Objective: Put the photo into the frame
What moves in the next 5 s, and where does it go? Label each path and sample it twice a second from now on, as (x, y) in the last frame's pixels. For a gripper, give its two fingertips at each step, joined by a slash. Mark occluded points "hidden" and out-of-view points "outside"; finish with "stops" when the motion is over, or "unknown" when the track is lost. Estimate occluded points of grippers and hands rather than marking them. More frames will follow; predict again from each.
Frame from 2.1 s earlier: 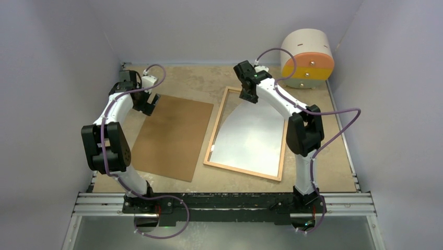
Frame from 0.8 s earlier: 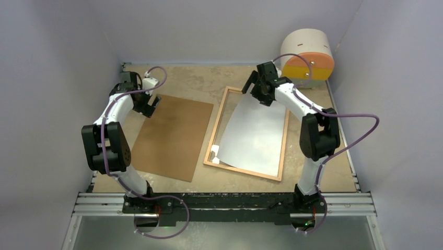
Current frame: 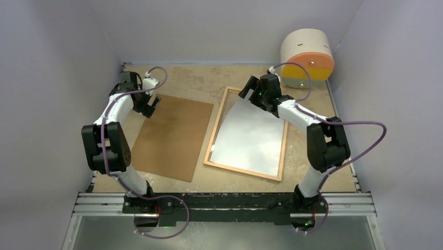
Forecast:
brown backing board: (172, 137) (172, 137) (172, 137) (172, 137) (172, 137) (172, 137) (172, 136) (171, 132) (173, 125) (176, 125) (182, 127)
robot's left gripper: (133, 104)/(150, 114) (133, 104)/(150, 115) (121, 105)/(139, 113) (114, 118)/(133, 125) (117, 120)/(135, 127) (122, 118)/(140, 125) (127, 116)/(144, 123) (131, 114)/(146, 122) (132, 113)/(146, 122) (147, 120)/(160, 127) (149, 117)/(164, 126)
robot's right gripper: (240, 94)/(255, 102) (238, 93)/(251, 101) (219, 100)/(234, 106) (187, 126)/(205, 129) (187, 130)/(205, 134) (189, 131)/(207, 136) (187, 128)/(204, 136) (189, 125)/(202, 135) (184, 105)/(193, 116) (178, 107)/(187, 117) (201, 120)/(201, 120)

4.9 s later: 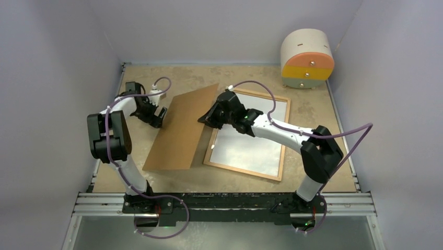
brown backing board: (182, 130) (187, 108) (192, 88) (186, 88) (182, 90) (190, 94) (193, 102) (189, 103) (187, 102) (178, 95) (187, 79)
robot's left gripper: (148, 118)/(162, 127) (157, 86)/(168, 106) (165, 101)/(170, 125) (158, 93)/(163, 115) (157, 96)/(158, 99) (160, 99)/(160, 100) (161, 102)/(161, 104) (161, 104)/(161, 106) (161, 103)/(161, 105) (157, 81)/(163, 103) (122, 39)/(148, 56)
robot's right gripper: (200, 120)/(200, 120) (207, 88)/(207, 88) (204, 85)/(204, 85) (203, 86)/(203, 86) (203, 86)/(204, 88) (219, 94)/(228, 95) (218, 107)/(223, 88) (206, 105)/(207, 93) (206, 105)/(207, 97) (206, 98)/(206, 98) (207, 82)/(207, 82)

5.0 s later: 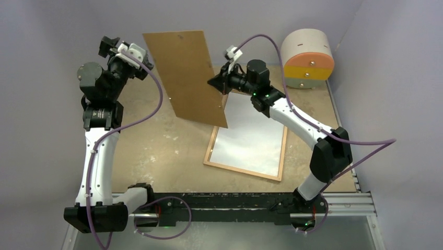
white photo sheet: (251, 133) (251, 133) (251, 133) (251, 133) (251, 133) (251, 133) (242, 133) (229, 132) hidden hidden hidden
brown backing board: (188, 77) (202, 84) (240, 99) (250, 111) (253, 122) (252, 124) (243, 125) (229, 127) (223, 131) stops
wooden picture frame: (251, 133) (251, 133) (251, 133) (251, 133) (251, 133) (251, 133) (242, 133) (229, 132) (223, 132) stops
robot's left gripper: (118, 37)/(146, 53) (110, 52)/(137, 62) (132, 75)/(152, 85) (156, 87)/(172, 99) (157, 93)/(173, 105) (157, 92)/(173, 105) (157, 93)/(173, 106) (159, 100)/(173, 112) (159, 102)/(173, 115) (159, 103)/(174, 116) (164, 110)/(177, 121)
robot's right gripper: (209, 80)/(209, 80) (225, 75)/(225, 75) (265, 91)/(265, 91) (278, 109)/(278, 109) (277, 113)/(277, 113) (276, 113)/(276, 113) (265, 115)/(265, 115) (248, 117)/(248, 117) (249, 121)/(254, 125) (249, 118)/(264, 125) (249, 116)/(262, 123)

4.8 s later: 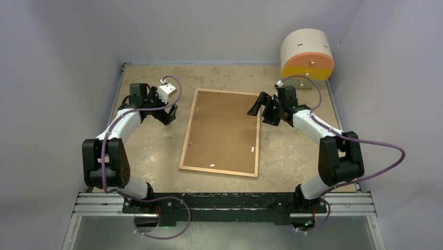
robot's left gripper: (161, 105)/(175, 118) (168, 117)/(180, 127) (174, 118)/(185, 128) (175, 117)/(185, 128) (176, 118)/(186, 128) (177, 118)/(186, 128) (178, 121)/(186, 130) (182, 126)/(186, 131) (185, 131)/(187, 134) (189, 134)/(191, 136) (190, 134)/(191, 136)
robot's right gripper: (248, 113)/(262, 120) (249, 119)/(260, 124) (253, 119)/(262, 124) (251, 128)/(259, 133) (249, 129)/(256, 134) (246, 132)/(253, 136) (236, 116)/(244, 119) (229, 121)/(229, 121) (229, 102)/(244, 107) (192, 143)/(202, 142) (189, 152)/(197, 150)

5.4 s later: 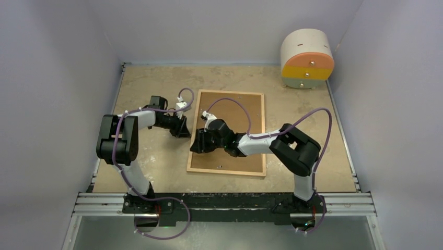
robot's left gripper: (190, 134)/(191, 136) (190, 134)/(191, 136) (190, 134)/(191, 136) (190, 135)/(191, 136) (191, 135)/(192, 136) (191, 135)/(192, 136) (191, 135)/(192, 136) (191, 135)/(192, 136) (192, 113)/(196, 117) (196, 115)/(197, 116) (196, 115)/(197, 116)
robot's right gripper: (191, 149)/(196, 148) (192, 148)/(196, 147) (192, 147)/(196, 146) (191, 146)/(195, 146) (191, 145)/(196, 144) (195, 147)/(199, 146) (191, 146)/(195, 145) (190, 145)/(194, 144) (209, 105)/(215, 106) (204, 106)/(210, 107) (201, 107)/(206, 108)

